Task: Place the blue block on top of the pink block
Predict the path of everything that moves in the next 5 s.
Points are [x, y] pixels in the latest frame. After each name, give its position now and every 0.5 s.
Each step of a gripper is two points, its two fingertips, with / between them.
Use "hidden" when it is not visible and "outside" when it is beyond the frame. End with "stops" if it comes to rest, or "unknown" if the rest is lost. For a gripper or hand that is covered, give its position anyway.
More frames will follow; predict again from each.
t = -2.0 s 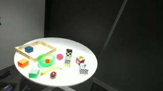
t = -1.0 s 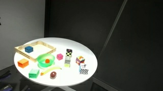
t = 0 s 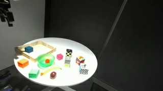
gripper: [10, 27]/[3, 22] [19, 31]/[12, 26] [25, 35]/[18, 31] [30, 39]/[23, 36] [32, 42]/[25, 39] [32, 42]/[25, 39] [32, 43]/[25, 41] [33, 46]/[26, 43] [32, 47]/[26, 44] stops

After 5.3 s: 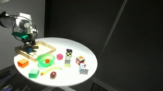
blue block: [29, 50] [29, 50] [29, 49] [30, 49] [30, 48] [31, 46] [33, 45] [35, 44] [39, 44] [42, 46] [45, 47]
gripper: [32, 48]/[26, 46] [33, 49]/[26, 47] [32, 49]/[28, 48] [32, 49]/[28, 47] [32, 47]/[28, 46] [32, 46]/[29, 45] [35, 43]/[31, 42] [37, 42]/[34, 41] [40, 43]/[37, 42] [45, 45]/[42, 43] [48, 47]/[46, 45]

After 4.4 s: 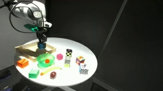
blue block: [42, 45] [45, 47] [48, 48] [49, 48] [50, 48] [51, 49] [54, 49] [57, 50] [59, 52] [60, 53] [60, 54]
gripper: [44, 45]/[41, 43] [48, 47]/[45, 44] [49, 48]/[47, 45] [49, 48]/[47, 46] [49, 48]/[47, 46] [52, 49]/[50, 46] [56, 48]/[54, 46] [59, 50]/[57, 48] [61, 51]/[59, 49] [62, 53]/[60, 51] [62, 54]/[60, 51]

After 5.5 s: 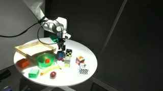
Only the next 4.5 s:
gripper: [63, 53]/[60, 50] [63, 51]/[60, 47] [61, 50]/[58, 46] [56, 49]/[53, 45] [51, 47]/[48, 43] [46, 46]/[42, 42] [40, 46]/[35, 41] [37, 43]/[31, 39] [35, 40]/[29, 36] [35, 40]/[28, 35]

